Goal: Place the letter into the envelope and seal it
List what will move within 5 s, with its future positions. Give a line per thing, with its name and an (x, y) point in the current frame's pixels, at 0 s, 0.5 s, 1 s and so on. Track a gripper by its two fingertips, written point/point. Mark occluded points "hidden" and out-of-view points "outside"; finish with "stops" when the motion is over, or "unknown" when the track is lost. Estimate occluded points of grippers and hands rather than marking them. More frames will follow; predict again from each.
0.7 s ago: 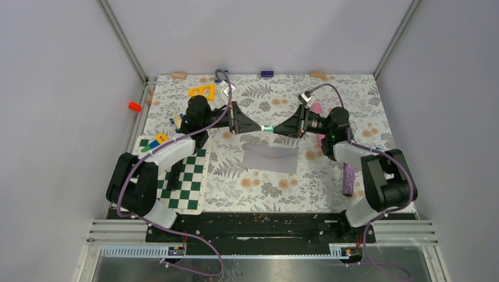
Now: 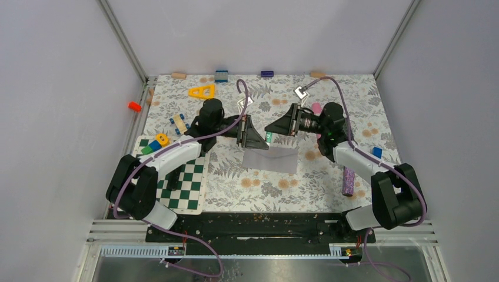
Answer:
robot's left gripper: (269, 145)/(269, 146) (260, 128)/(263, 134) (253, 126)/(260, 137) (257, 128)/(264, 142) (267, 130)/(271, 142) (273, 135)/(275, 142) (274, 138)/(275, 142) (274, 137)/(276, 141) (275, 138)/(276, 140) (275, 137)/(276, 139) (240, 128)/(242, 130)
robot's right gripper: (264, 129)/(264, 129) (263, 142)/(263, 140) (281, 128)/(284, 125) (283, 123)/(286, 122) (273, 127)/(274, 125) (268, 132)/(269, 130) (267, 132)/(269, 131) (267, 131)/(269, 130) (268, 127)/(269, 125) (268, 123)/(273, 117) (278, 123)/(289, 114)

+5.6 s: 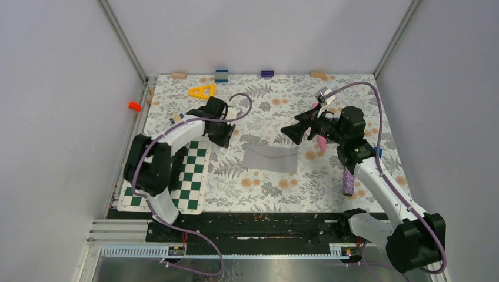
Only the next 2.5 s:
robot's left gripper: (224, 145)/(227, 146) (223, 154)/(231, 157) (223, 154)/(237, 158) (222, 153)/(239, 158) (186, 109)/(208, 115) (140, 125)/(170, 127)
robot's right gripper: (282, 128)/(295, 117) (284, 128)/(297, 116) (284, 128)/(297, 116) (285, 128)/(299, 116) (321, 124)/(346, 117) (343, 138)/(372, 135)

